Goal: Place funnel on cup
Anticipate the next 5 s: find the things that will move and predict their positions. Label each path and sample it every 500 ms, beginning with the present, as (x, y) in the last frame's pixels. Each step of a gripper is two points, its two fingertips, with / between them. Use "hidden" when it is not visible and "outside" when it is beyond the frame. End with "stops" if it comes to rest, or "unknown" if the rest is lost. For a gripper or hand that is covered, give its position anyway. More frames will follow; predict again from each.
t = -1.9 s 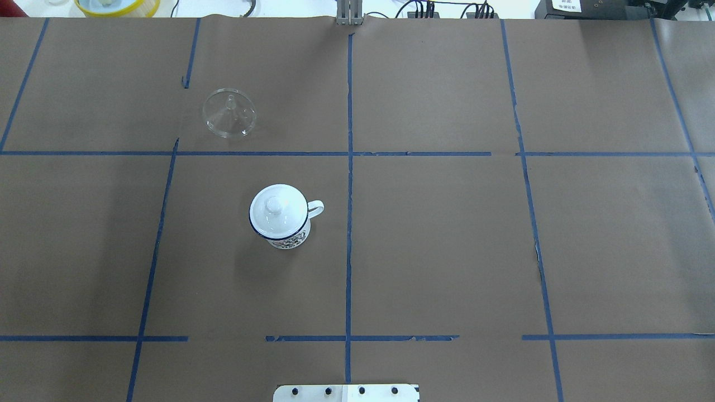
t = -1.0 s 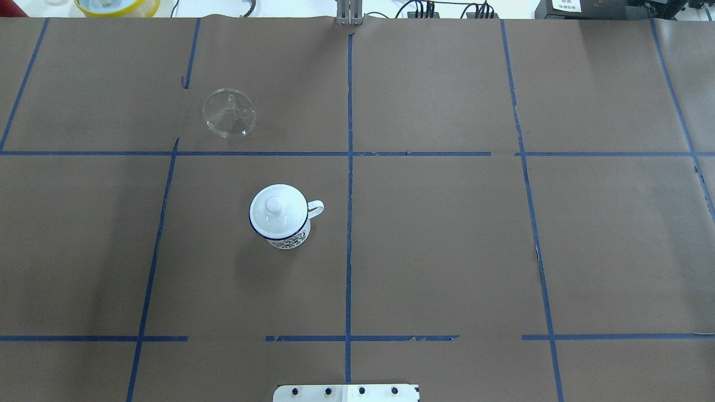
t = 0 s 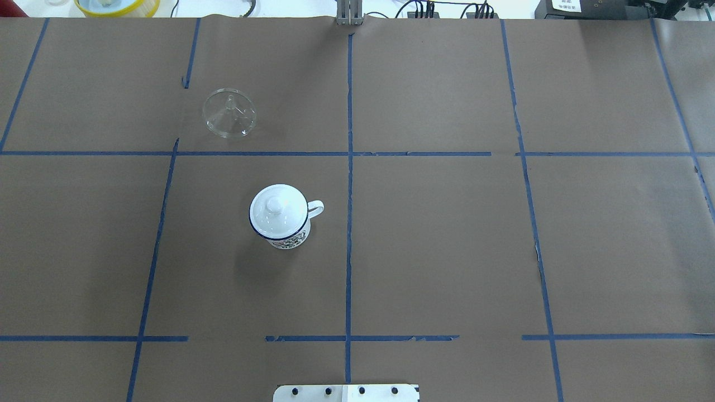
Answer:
robot's left gripper: outside (72, 94)/(124, 94) (168, 147)/(219, 149) (215, 172)/(263, 175) (237, 182)/(284, 185) (247, 195)/(286, 198) (256, 197)/(288, 200) (260, 198)/(287, 200) (265, 200)/(284, 201) (269, 201)/(279, 202) (261, 201)/(282, 203)

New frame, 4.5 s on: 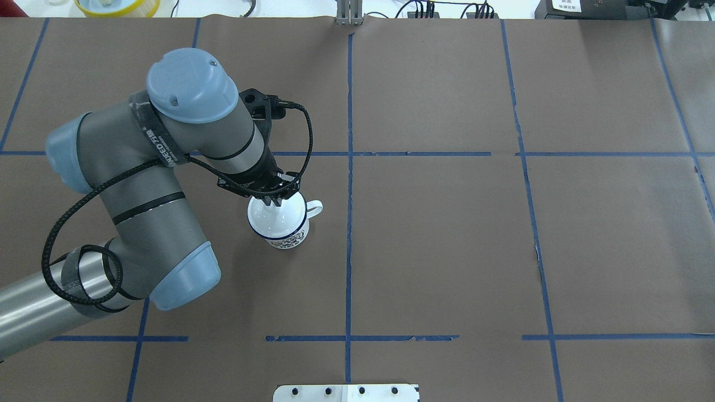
white cup lid: (276, 211) (276, 211) (276, 211) (276, 211) (276, 211) (277, 211) (275, 210) (251, 202) (226, 195) (203, 188) (200, 195)
robot's left gripper: (268, 201)/(281, 202) (262, 201)/(281, 203) (257, 201)/(286, 203) (260, 200)/(287, 202) (261, 204)/(287, 205) (263, 208)/(288, 210) (267, 208)/(284, 209) (240, 181)/(259, 182) (192, 168)/(211, 170) (189, 188)/(206, 190) (187, 197)/(203, 199)

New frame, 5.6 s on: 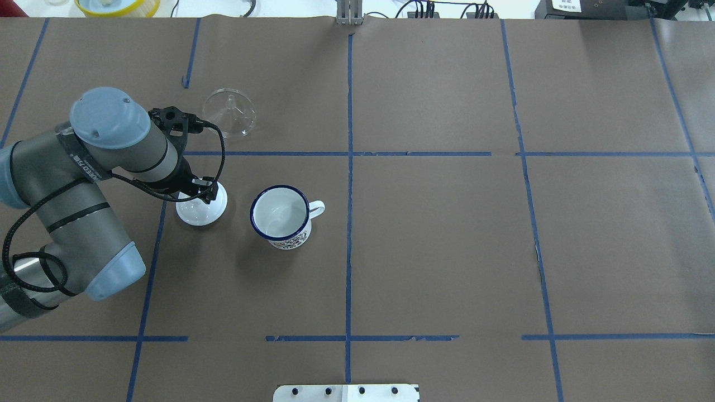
clear glass funnel: (229, 114) (229, 114) (229, 114) (229, 114) (229, 114) (230, 114) (225, 89) (209, 80) (201, 101) (233, 155) (264, 193)
robot's left gripper: (178, 192)/(209, 197) (179, 160)/(223, 156) (214, 138)/(247, 113) (226, 117)/(248, 84) (230, 113)/(248, 81) (237, 99)/(243, 88) (237, 63)/(238, 61) (225, 56)/(226, 54) (217, 81)/(218, 80) (268, 142)/(270, 141) (303, 196)/(305, 195)

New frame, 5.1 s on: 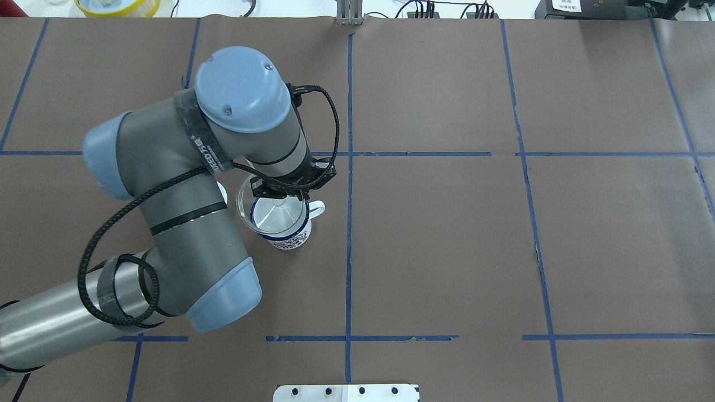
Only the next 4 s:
robot's left gripper: (306, 201)/(308, 201) (303, 206)/(306, 205) (282, 206)/(324, 197) (233, 154)/(283, 146) (114, 82)/(162, 87) outside/(11, 68) outside outside outside

